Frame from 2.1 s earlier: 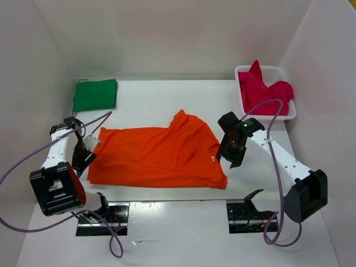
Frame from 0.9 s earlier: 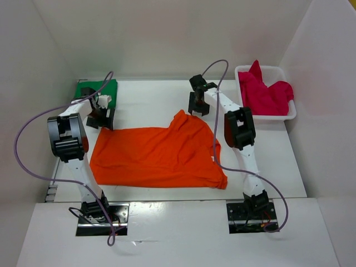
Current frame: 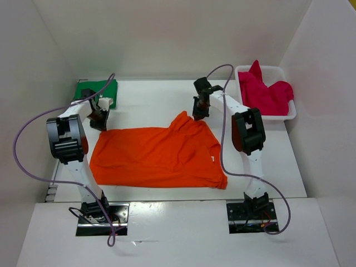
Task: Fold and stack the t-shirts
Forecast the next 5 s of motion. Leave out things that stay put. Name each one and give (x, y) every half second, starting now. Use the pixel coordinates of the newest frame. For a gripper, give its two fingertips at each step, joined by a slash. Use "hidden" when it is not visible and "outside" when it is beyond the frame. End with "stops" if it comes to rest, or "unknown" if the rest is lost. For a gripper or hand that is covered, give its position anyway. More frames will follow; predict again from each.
orange t-shirt: (162, 155) (157, 159) (159, 165) (158, 164) (158, 165) (158, 165) (158, 165) (158, 165) (157, 165) (153, 164) (152, 156)
robot's left gripper: (106, 131)/(106, 131) (99, 138)/(99, 138) (95, 152)/(95, 152) (95, 127)/(95, 127) (96, 150)/(96, 150) (95, 156)/(95, 156) (91, 153)/(93, 155) (84, 145)/(93, 150) (95, 144)/(106, 150) (91, 144)/(100, 148) (88, 145)/(99, 150)
robot's right gripper: (195, 120)/(195, 120) (205, 134)/(205, 134) (205, 152)/(205, 152) (201, 130)/(201, 130) (208, 155)/(208, 155) (203, 165)/(209, 167) (202, 156)/(209, 158) (207, 160)/(216, 164) (212, 175)/(223, 183) (209, 179)/(219, 186) (211, 179)/(211, 179)

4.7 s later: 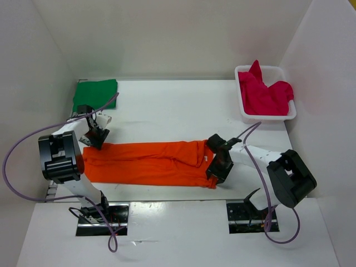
orange t-shirt: (151, 163) (152, 151) (153, 139) (154, 133) (155, 131) (156, 130) (156, 130) (160, 130) (170, 137) (176, 145) (176, 145)
robot's left gripper: (90, 145)/(100, 149) (87, 145)/(98, 150) (74, 147)/(87, 151) (89, 148)/(102, 152) (106, 146)/(119, 151) (119, 154)/(121, 155) (118, 159)/(121, 161) (116, 159)/(121, 163) (110, 135)/(122, 146) (155, 153)/(147, 172) (157, 175)/(142, 185)
robot's right gripper: (209, 179)/(215, 183) (211, 172)/(211, 172) (204, 123)/(204, 123) (199, 93)/(210, 96) (165, 116)/(180, 115) (150, 167)/(164, 164) (140, 177)/(153, 175) (146, 179)/(146, 179) (186, 187)/(186, 187) (190, 188)/(201, 191) (189, 187)/(201, 190)

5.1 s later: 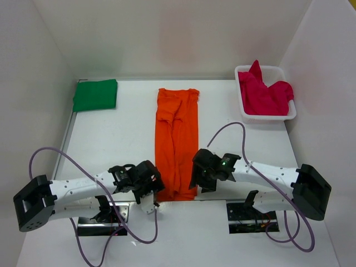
orange t-shirt: (176, 145) (176, 145) (177, 145) (177, 143) (177, 133) (178, 126) (178, 124) (177, 122) stops
robot's left gripper: (160, 175)/(145, 184) (165, 183)/(156, 186) (164, 194)/(162, 194) (165, 194)/(165, 194) (169, 157)/(169, 157) (165, 134)/(165, 134) (165, 128)/(165, 128) (161, 122)/(162, 126) (154, 106)/(161, 117) (137, 112)/(148, 120) (140, 127)/(150, 136)
robot's right gripper: (190, 188)/(201, 191) (190, 190)/(201, 192) (190, 192)/(201, 195) (193, 192)/(193, 192) (195, 158)/(195, 158) (195, 133)/(195, 133) (193, 125)/(193, 125) (196, 120)/(200, 122) (185, 133)/(185, 133) (175, 134)/(175, 134) (183, 112)/(183, 112)

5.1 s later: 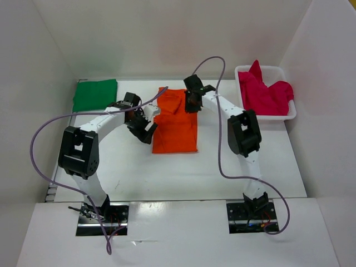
robot's left gripper: (141, 134)/(151, 143) (150, 141)/(159, 148) (153, 148)/(159, 152) (157, 151)/(157, 151) (157, 152)/(157, 152) (156, 154)/(156, 154) (150, 149)/(156, 154) (151, 129)/(158, 134) (155, 127)/(161, 131) (161, 126)/(161, 126) (165, 124)/(165, 124)
robot's right gripper: (187, 113)/(189, 113) (194, 146)/(201, 147) (191, 146)/(197, 148) (196, 149)/(196, 149) (200, 151)/(200, 151) (202, 154)/(202, 154) (202, 139)/(205, 141) (192, 130)/(199, 132) (188, 128)/(194, 129) (192, 127)/(192, 127) (199, 122)/(199, 122)

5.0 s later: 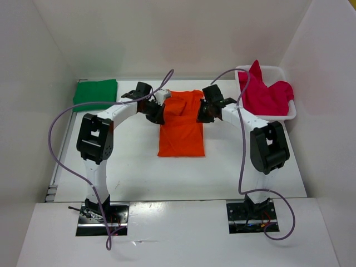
robot's left gripper: (164, 124)/(164, 124) (164, 121)/(169, 124) (160, 141)/(167, 145) (167, 150)/(168, 150) (160, 151)/(164, 154) (154, 152)/(160, 159) (151, 148)/(156, 157) (156, 131)/(153, 144) (124, 83)/(128, 101) (166, 156)/(155, 166) (174, 150)/(166, 159)
robot's right gripper: (198, 121)/(198, 121) (204, 125)/(206, 125) (202, 127)/(212, 130) (204, 144)/(205, 144) (201, 145)/(206, 147) (202, 153)/(211, 155) stops

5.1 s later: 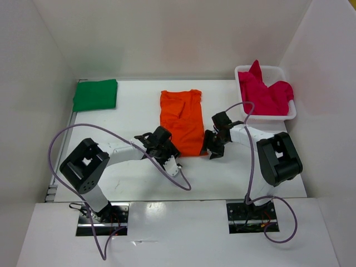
orange t-shirt: (182, 124) (182, 125) (181, 126) (179, 141) (176, 157) (176, 159) (175, 156) (175, 152) stops
robot's left gripper: (174, 148)/(167, 157) (169, 154)/(169, 154) (167, 156)/(167, 156) (160, 170)/(160, 170) (159, 166)/(159, 166) (160, 142)/(160, 142) (163, 136)/(163, 136) (161, 129)/(162, 135) (159, 113)/(162, 123) (156, 125)/(161, 132) (153, 126)/(158, 134)
robot's right gripper: (201, 154)/(210, 158) (202, 154)/(205, 155) (205, 154)/(205, 154) (203, 171)/(203, 171) (203, 175)/(203, 175) (202, 155)/(202, 155) (202, 146)/(202, 146) (201, 138)/(208, 142) (200, 129)/(200, 129) (194, 138)/(194, 138) (198, 136)/(198, 136)

